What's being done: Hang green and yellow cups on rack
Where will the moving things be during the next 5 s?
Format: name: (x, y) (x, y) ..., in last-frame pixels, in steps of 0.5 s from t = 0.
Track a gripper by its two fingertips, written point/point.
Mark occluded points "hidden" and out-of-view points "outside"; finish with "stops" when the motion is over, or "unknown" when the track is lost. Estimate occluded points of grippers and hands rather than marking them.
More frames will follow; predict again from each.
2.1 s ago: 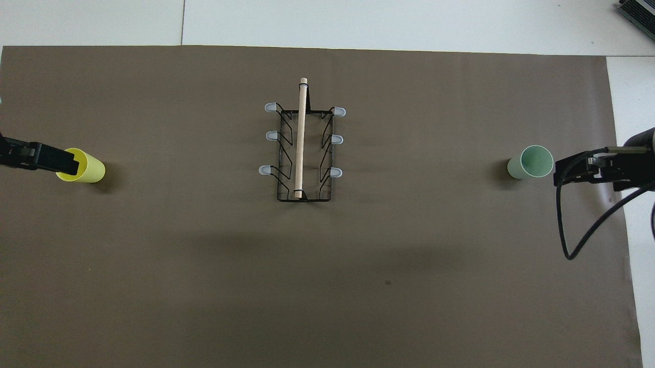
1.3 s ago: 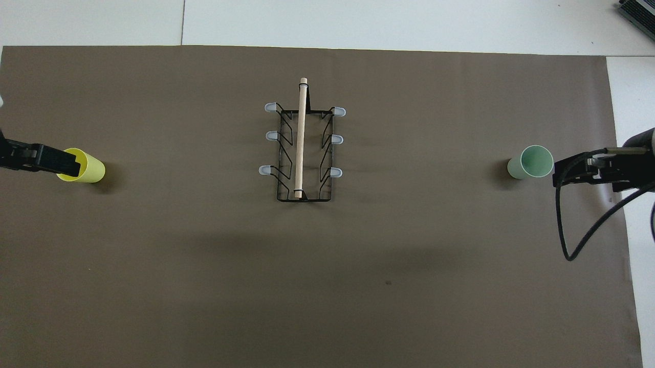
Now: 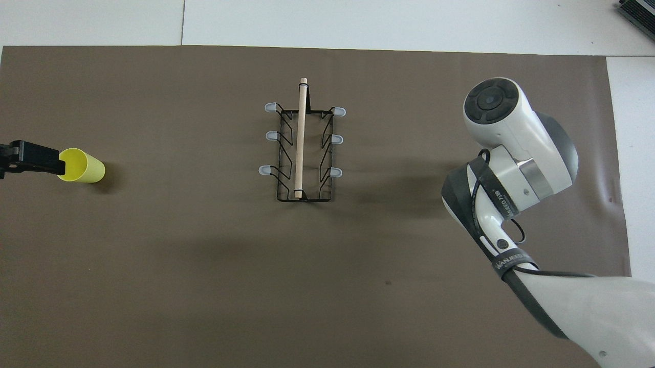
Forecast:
pale green cup: hidden (531, 163) (531, 163) (531, 163) (535, 164) (536, 163) (535, 160) (506, 152) (464, 133) (438, 122) (424, 121)
robot's left gripper: (58, 168)/(1, 172) (45, 170)/outside (21, 139)/outside (3, 117)/outside outside outside (15, 132)/(19, 171) (46, 153)/(54, 188) (64, 164)/(78, 195) (75, 156)/(91, 186) (84, 151)/(103, 180)
robot's right gripper: (526, 141)/(505, 176) (505, 147)/(511, 183) (503, 148)/(517, 181) (521, 148)/(532, 182) (526, 148)/(536, 179) (529, 149)/(536, 174) (536, 145)/(535, 173) (512, 152)/(501, 179) (477, 127)/(458, 149) (419, 114)/(397, 128) (417, 114)/(396, 128)

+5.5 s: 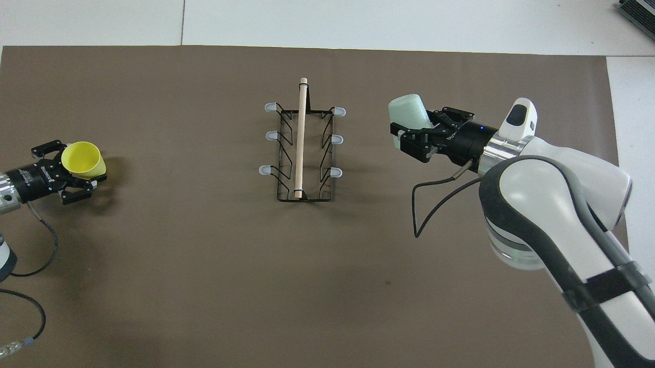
yellow cup: (84, 162) (70, 157) (55, 152) (44, 146) (41, 135) (55, 131) (89, 141) (129, 146) (155, 143) (175, 138) (199, 128)
pale green cup: (410, 120) (411, 119) (411, 119) (418, 118) (439, 117) (417, 119) (367, 131) (348, 145) (340, 155) (337, 158) (332, 161)
robot's left gripper: (86, 145)/(105, 173) (87, 145)/(102, 166) (65, 140)/(81, 163) (41, 132)/(55, 159) (40, 117)/(50, 148) (55, 106)/(58, 139) (100, 117)/(92, 148) (137, 126)/(121, 153) (165, 125)/(141, 148) (191, 120)/(162, 138) (218, 116)/(188, 129)
robot's right gripper: (417, 114)/(396, 128) (415, 113)/(393, 127) (415, 113)/(393, 127) (415, 112)/(394, 127) (442, 107)/(422, 130) (417, 108)/(397, 130) (366, 123)/(344, 142) (352, 134)/(328, 153) (345, 143)/(323, 164) (340, 145)/(317, 167) (337, 147)/(315, 170)

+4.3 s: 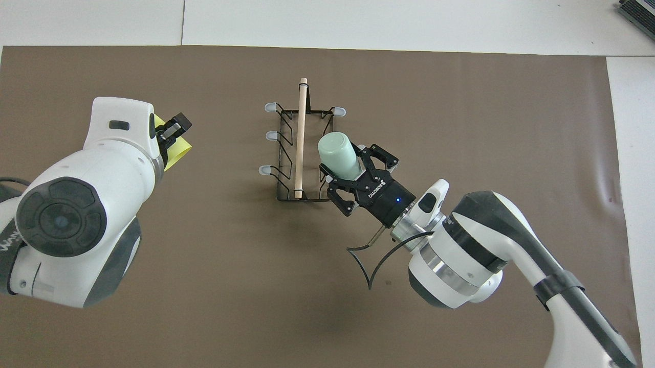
yellow cup: (166, 141) (191, 131) (214, 132) (234, 141) (246, 149) (256, 157) (261, 166) (265, 170) stops
pale green cup: (339, 157) (334, 160) (331, 162) (330, 163) (333, 165) (333, 172) (334, 176) stops
robot's left gripper: (181, 125)/(154, 145) (211, 111)/(181, 127) (227, 116)/(196, 130) (254, 129)/(224, 141) (263, 135)/(234, 147) (271, 142)/(244, 155) (276, 152)/(251, 164) (280, 154)/(253, 167) (286, 155)/(250, 172) (290, 155)/(253, 172) (269, 142)/(231, 158)
robot's right gripper: (344, 143)/(322, 165) (335, 148)/(312, 171) (337, 148)/(315, 170) (331, 151)/(310, 173) (339, 147)/(314, 174) (358, 138)/(328, 166) (400, 124)/(366, 153) (459, 105)/(425, 137) (507, 93)/(478, 132) (526, 103)/(500, 141) (551, 110)/(521, 146)

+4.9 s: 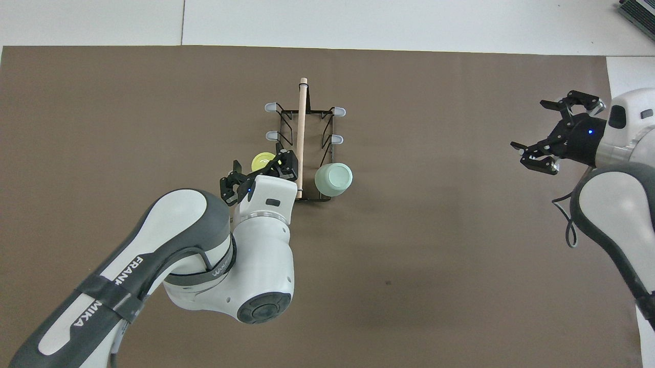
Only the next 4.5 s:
robot's left gripper: (272, 143)/(233, 159) (249, 123)/(210, 139) (217, 98)/(175, 113) (182, 92)/(136, 102) (151, 87)/(102, 92) (88, 106)/(32, 105) (60, 150)/(0, 148) (57, 169)/outside (51, 175)/outside (58, 178)/outside
robot's right gripper: (549, 108)/(520, 145) (570, 124)/(531, 154) (589, 149)/(537, 160) (616, 178)/(559, 178) (618, 185)/(561, 184) (629, 185)/(572, 185) (620, 185)/(564, 186) stops

